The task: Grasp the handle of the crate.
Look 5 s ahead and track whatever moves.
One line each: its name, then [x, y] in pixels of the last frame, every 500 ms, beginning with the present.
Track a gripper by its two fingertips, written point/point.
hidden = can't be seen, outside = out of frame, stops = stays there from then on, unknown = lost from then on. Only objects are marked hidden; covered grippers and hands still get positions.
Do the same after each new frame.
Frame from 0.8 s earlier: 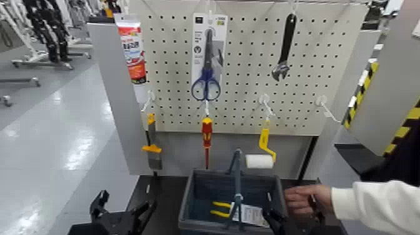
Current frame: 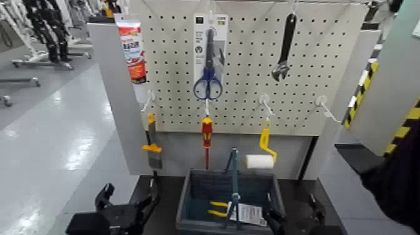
grey-blue crate with handle: [230, 202] [230, 202] [230, 202] [230, 202] [230, 202] [230, 202] [230, 202] [230, 202] [232, 201] [236, 201] [244, 203]
left gripper: [110, 185]/[154, 181] [123, 169]/[178, 171] [136, 153]/[202, 161] [153, 142]/[222, 154] [166, 142]/[234, 153] [171, 143]/[236, 155] [173, 144]/[240, 157] [175, 146]/[244, 161] [175, 151]/[244, 167] [176, 155]/[247, 168] [182, 153]/[257, 166]
right gripper: [266, 211]/[311, 196] [264, 210]/[310, 195] [263, 210]/[310, 194] [262, 209]/[309, 193] [261, 209]/[308, 192] [260, 209]/[306, 192] [258, 208]/[305, 191] [256, 207]/[304, 191] [257, 205]/[304, 191] [258, 204]/[306, 191] [263, 205]/[307, 191]

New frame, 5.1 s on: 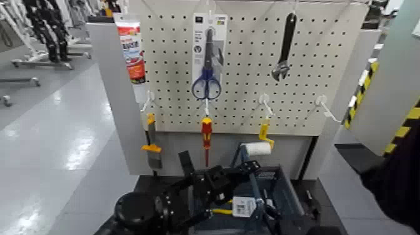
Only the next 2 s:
grey-blue crate with handle: [245, 203] [244, 208] [242, 214] [241, 218] [241, 221]
yellow-handled pliers on card: [239, 207] [238, 215] [238, 223] [238, 229] [238, 231]
left gripper: [184, 152]/[259, 165] [182, 157]/[261, 174] [180, 162]/[263, 183] [179, 167]/[263, 190] [178, 170]/[262, 193]

